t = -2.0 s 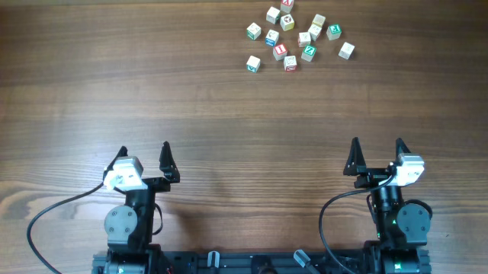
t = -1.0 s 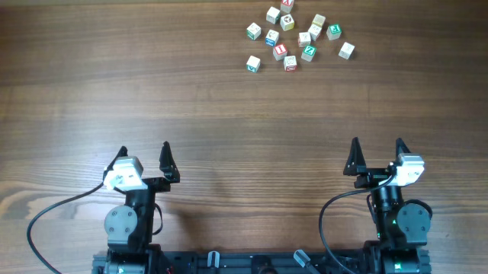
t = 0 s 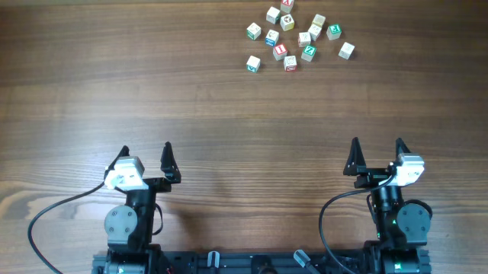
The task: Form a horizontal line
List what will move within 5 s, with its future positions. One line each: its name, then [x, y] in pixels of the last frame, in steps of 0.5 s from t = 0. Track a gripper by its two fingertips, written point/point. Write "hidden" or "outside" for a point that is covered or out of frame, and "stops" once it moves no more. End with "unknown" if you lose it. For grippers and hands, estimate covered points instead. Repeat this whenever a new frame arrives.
left gripper: [126, 145]/[168, 142] [126, 145]/[168, 142] [130, 145]/[173, 144] [133, 143]/[177, 147] [137, 122]/[186, 127] [166, 82]/[208, 87] [194, 42]/[231, 47] [221, 19]/[251, 24] [238, 57]/[262, 63] [241, 64]/[260, 71] [245, 66]/[257, 71]

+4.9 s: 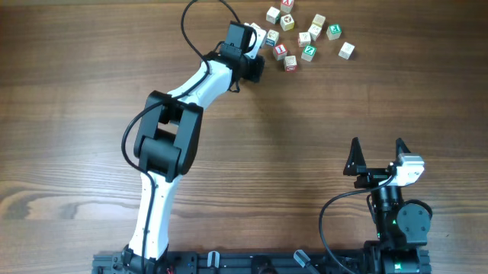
left gripper: [247, 65]/[258, 70] [237, 70]/[249, 74] [238, 93]/[250, 96] [238, 105]/[250, 107] [237, 106]/[249, 108] [234, 107]/[256, 109] [227, 101]/[258, 103] [192, 99]/[229, 103] [140, 131]/[179, 139] [133, 158]/[173, 168] [134, 164]/[174, 174]
right gripper: [355, 138]/[399, 139] [355, 138]/[399, 139] [355, 138]/[399, 139] [355, 138]/[399, 139] [355, 138]/[399, 139] [355, 138]/[399, 139] [355, 138]/[399, 139] [355, 138]/[396, 139] [351, 138]/[382, 140] [326, 147]/[339, 151] [327, 104]/[345, 101]

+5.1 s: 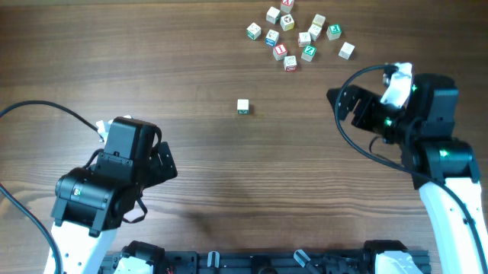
right gripper: [329, 92]/[348, 88] [322, 43]/[340, 42] [307, 23]/[326, 25] [302, 33]/[320, 36] [296, 44]/[315, 46] [295, 42]/[313, 44] [298, 43]/[311, 44] [306, 32]/[320, 32] [299, 47]/[313, 47] [271, 89]/[284, 89] [260, 106]/[273, 106]

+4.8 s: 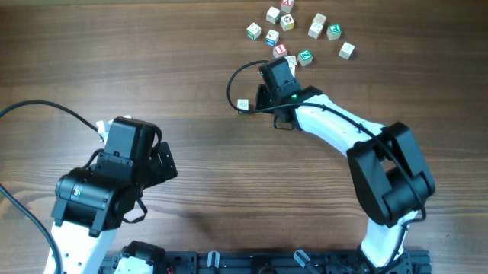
right gripper: [261, 105]/[273, 106] [258, 107]/[273, 107] [254, 101]/[271, 102] [254, 63]/[274, 65] [268, 36]/[288, 37] [266, 51]/[286, 51] [269, 54]/[285, 53] [274, 53]/[287, 51] [286, 41]/[299, 40] [297, 73]/[312, 74] [281, 107]/[293, 108]

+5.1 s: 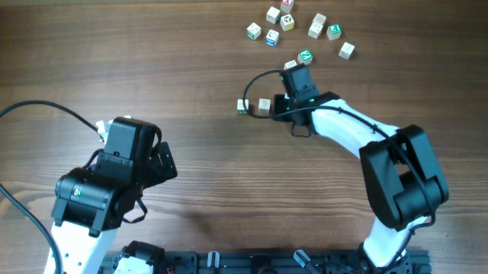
red letter I block: hidden [283, 115] [283, 115] [283, 115] [283, 115] [283, 115] [280, 112] [275, 108] stops
right gripper: [278, 114]/[290, 115] [269, 111]/[294, 113] [266, 85]/[290, 89] [262, 96]/[279, 97] [275, 96]/[284, 97] [284, 124]/[290, 125] [278, 122]/[284, 123] [276, 115]/[282, 116] [278, 118]/[284, 118] [273, 122]/[280, 123] [272, 119]/[278, 120]

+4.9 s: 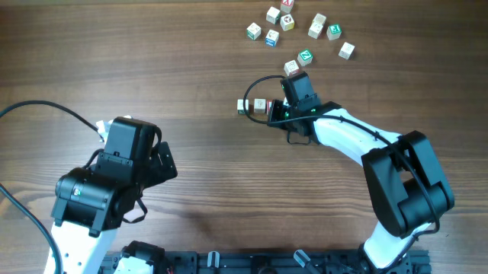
right gripper: [271, 119]/[278, 120] [272, 119]/[278, 120] [274, 115]/[281, 115] [274, 112]/[280, 112] [269, 101]/[275, 101] [259, 89]/[265, 90] [252, 92]/[258, 92] [252, 98]/[258, 99] [252, 100]/[258, 101] [263, 99]/[269, 99] [271, 102]/[278, 103]

